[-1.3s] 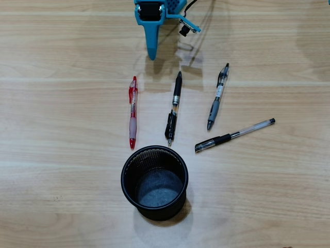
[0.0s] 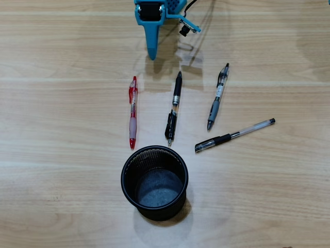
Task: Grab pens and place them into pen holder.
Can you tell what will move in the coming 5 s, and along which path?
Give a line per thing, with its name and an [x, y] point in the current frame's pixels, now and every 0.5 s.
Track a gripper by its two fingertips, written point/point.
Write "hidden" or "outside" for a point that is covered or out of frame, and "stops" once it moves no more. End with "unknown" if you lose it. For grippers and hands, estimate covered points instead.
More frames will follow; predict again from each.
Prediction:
red pen: [134, 112] [134, 112] [134, 112] [134, 112] [134, 112] [134, 112] [134, 112] [136, 112] [138, 112] [130, 98] [130, 89]
blue robot gripper: [152, 58]/[153, 60] [152, 70]/[153, 72] [151, 82]/[154, 83] [151, 95]/[154, 95] [142, 88]/[146, 88] [125, 89]/[137, 90] [124, 105]/[143, 106] [130, 110]/[142, 110] [135, 115]/[142, 115] [125, 103]/[135, 103] [123, 95]/[135, 95]

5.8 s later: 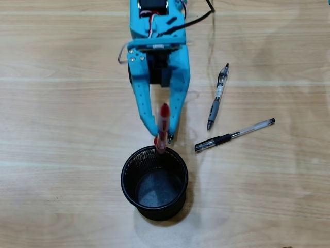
red pen: [163, 131] [161, 166] [151, 196] [153, 192] stops
black retractable pen: [174, 109] [174, 109] [174, 109] [174, 109] [174, 109] [174, 109] [174, 109] [175, 108] [178, 108] [179, 107] [169, 95]
blue robot gripper: [157, 136]/[170, 135] [155, 171]/[168, 171] [151, 163]/[171, 161] [162, 123]/[174, 122] [172, 84]/[179, 85] [173, 87]/[184, 87] [168, 96]/[184, 95] [167, 105]/[184, 105] [173, 106]/[183, 106] [175, 105]/[182, 105] [165, 93]/[175, 93]

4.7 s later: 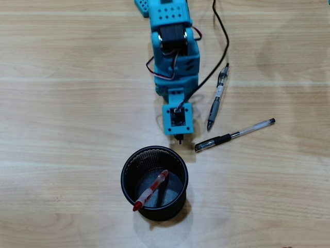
black retractable pen: [178, 107] [163, 87] [166, 94] [159, 133] [154, 175] [154, 193] stops
blue robot gripper: [175, 104]/[182, 104] [159, 85]/[170, 86] [162, 102]/[177, 101] [153, 140]/[170, 141] [143, 171]/[166, 172] [161, 154]/[178, 152] [199, 83]/[204, 84] [232, 64]/[236, 64] [230, 58]/[238, 58] [227, 64]/[242, 62] [223, 81]/[245, 79]

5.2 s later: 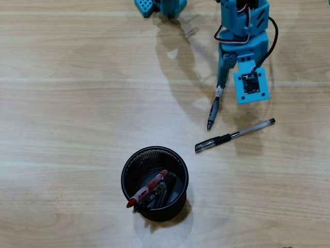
gray grip pen: [218, 97] [218, 97] hidden [220, 97] [219, 97] [211, 100] [201, 104] [191, 107] [177, 143] [164, 173] [160, 199]
blue robot gripper: [221, 88]/[245, 87] [205, 101]/[228, 103] [210, 120]/[232, 119] [209, 116]/[229, 116] [213, 107]/[222, 108] [205, 107]/[214, 108] [195, 110]/[206, 111] [185, 113]/[197, 113] [172, 149]/[186, 147] [158, 178]/[173, 175] [187, 166]/[205, 164]

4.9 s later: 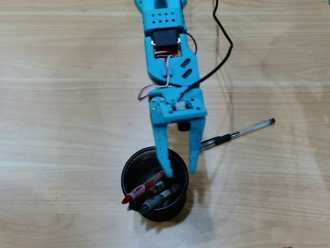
clear capped pen: [235, 135] [235, 135] [235, 135] [235, 135] [235, 135] [235, 135] [235, 135] [237, 141] [240, 147] [236, 145] [228, 139]
blue robot gripper: [170, 177]/[192, 173] [235, 138]/[243, 137] [246, 122]/[250, 122] [238, 113]/[242, 115] [244, 124]/[249, 126] [239, 125]/[250, 131] [232, 124]/[250, 133] [240, 134]/[251, 138] [248, 135]/[253, 138] [241, 129]/[249, 131] [224, 116]/[239, 116]

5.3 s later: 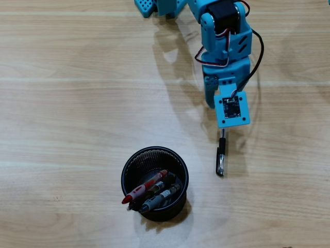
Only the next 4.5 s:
clear capped pen: [223, 135] [223, 135] [233, 135] [235, 133] [221, 127] [196, 111] [163, 89] [145, 157] [150, 184] [156, 192]
blue robot gripper: [212, 108]/[233, 106] [216, 119]/[242, 117] [229, 118]/[243, 117] [231, 115]/[238, 115] [215, 110]/[222, 109] [191, 109]/[201, 108] [162, 111]/[176, 110] [147, 165]/[160, 166] [143, 179]/[162, 179] [136, 180]/[164, 176]

